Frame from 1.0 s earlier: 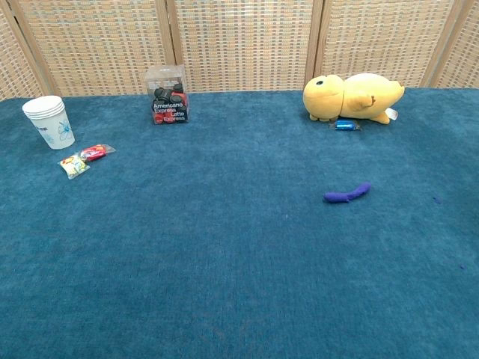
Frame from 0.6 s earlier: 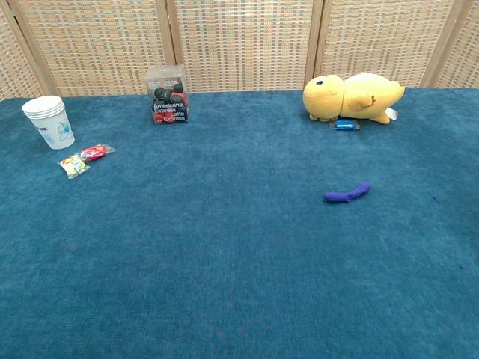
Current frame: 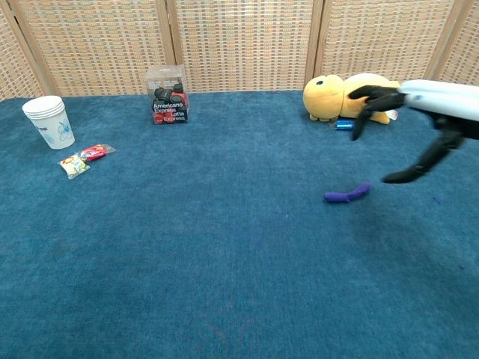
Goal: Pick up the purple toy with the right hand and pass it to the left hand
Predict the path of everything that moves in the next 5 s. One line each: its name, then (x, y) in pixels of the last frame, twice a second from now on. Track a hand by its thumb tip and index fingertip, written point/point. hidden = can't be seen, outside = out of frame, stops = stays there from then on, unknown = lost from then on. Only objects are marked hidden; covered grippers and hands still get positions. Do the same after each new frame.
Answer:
purple clay toy: (348, 194) (348, 194) (348, 194) (349, 194) (350, 194) (349, 194) (338, 187) (304, 168) (250, 140) (205, 131) (201, 132)
left robot hand: outside outside outside outside outside outside outside outside (0, 112)/(24, 60) (79, 127)/(114, 67) (153, 113)/(175, 83)
right robot hand: (383, 179)/(353, 139) (345, 188)/(327, 169) (352, 203)/(336, 188) (362, 196)/(352, 188) (363, 195)/(356, 190) (361, 194)/(356, 190) (352, 187)/(347, 184) (321, 171)/(316, 166) (266, 146)/(263, 142) (221, 138)/(219, 134) (217, 138)/(215, 134)

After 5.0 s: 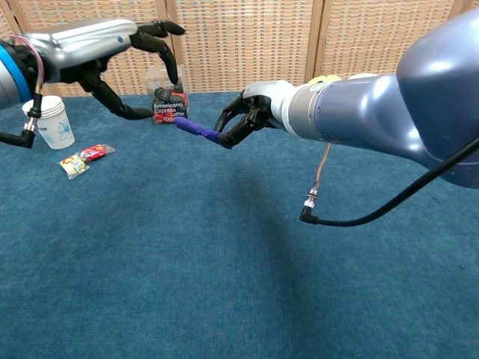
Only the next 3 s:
purple clay toy: (201, 132) (195, 136) (192, 141) (192, 142) (194, 142) stops
left robot hand: (153, 113)/(175, 83) (176, 137)/(195, 114) (182, 141)/(197, 124) (185, 144)/(197, 132) (185, 145)/(192, 135) (186, 141)/(189, 135) (183, 133)/(185, 127)
right robot hand: (217, 138)/(215, 134) (213, 142)/(212, 138) (209, 147)/(207, 142) (209, 148)/(208, 144) (210, 149)/(209, 144) (212, 150)/(211, 145) (217, 151)/(215, 146)

